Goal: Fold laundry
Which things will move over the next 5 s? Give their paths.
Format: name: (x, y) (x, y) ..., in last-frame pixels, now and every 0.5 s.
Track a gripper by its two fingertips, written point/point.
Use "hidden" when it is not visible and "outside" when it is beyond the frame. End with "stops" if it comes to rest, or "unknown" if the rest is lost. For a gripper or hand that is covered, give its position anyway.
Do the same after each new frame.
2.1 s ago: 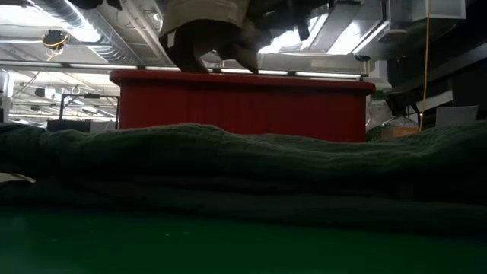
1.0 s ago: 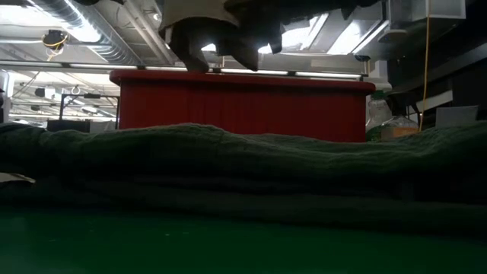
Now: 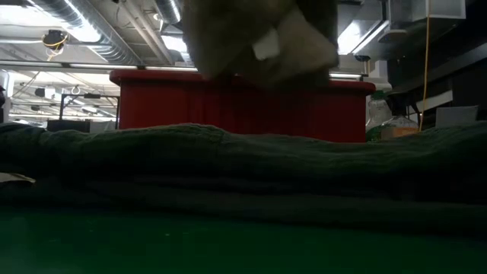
khaki trousers: (259, 27) (263, 57) (325, 71) (345, 77) (338, 79) (335, 80) (335, 75) (271, 56) (237, 53) (250, 70) (259, 95)
dark green folded garment: (251, 177) (253, 177) (265, 178) (269, 179) (268, 179) (268, 180) (267, 180) (266, 180) (266, 180) (266, 182) (266, 185)
left gripper: outside (209, 14)/(200, 18) (212, 53)/(219, 41) (200, 74)/(217, 53) (178, 82)/(201, 59) (166, 83)/(181, 70) (175, 58)/(182, 51) outside outside outside (82, 30)/(91, 27)

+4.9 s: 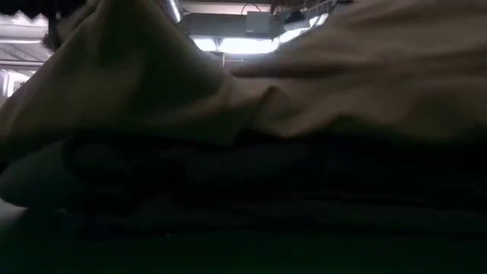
khaki trousers: (259, 88) (259, 126) (259, 129) (259, 129) (259, 129) (257, 106) (256, 83) (253, 64) (242, 61) (218, 64) (205, 67)
left gripper: (70, 30)/(79, 27) (129, 29)/(139, 30) (199, 53)/(253, 33) (204, 86)/(246, 76) (209, 118)/(240, 118) outside outside outside outside outside outside

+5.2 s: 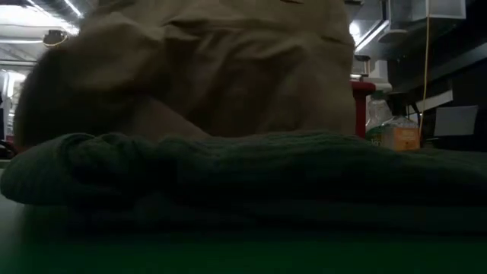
khaki trousers: (202, 68) (243, 68) (243, 72) (243, 84) (243, 114) (243, 123) (243, 129) stops
dark green folded garment: (266, 183) (266, 183) (263, 189) (259, 193) hidden hidden hidden hidden hidden hidden hidden

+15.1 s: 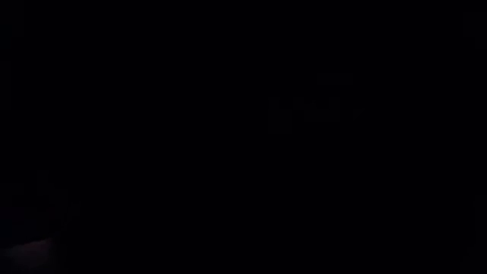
khaki trousers: (243, 129) (243, 129) (243, 129) (243, 116) (243, 97) (243, 93) (243, 102) (243, 111) (243, 112) (243, 114) (240, 120)
left gripper: outside outside outside outside outside outside (129, 55)/(136, 53) (135, 74)/(142, 72) (136, 76)/(143, 74) (137, 76)/(145, 75) (139, 78)/(150, 75)
right gripper: outside outside outside outside outside (400, 55)/(407, 57) (361, 74)/(368, 74) (355, 82)/(361, 83) (355, 81)/(361, 82) (353, 81)/(359, 81) (346, 79)/(352, 78)

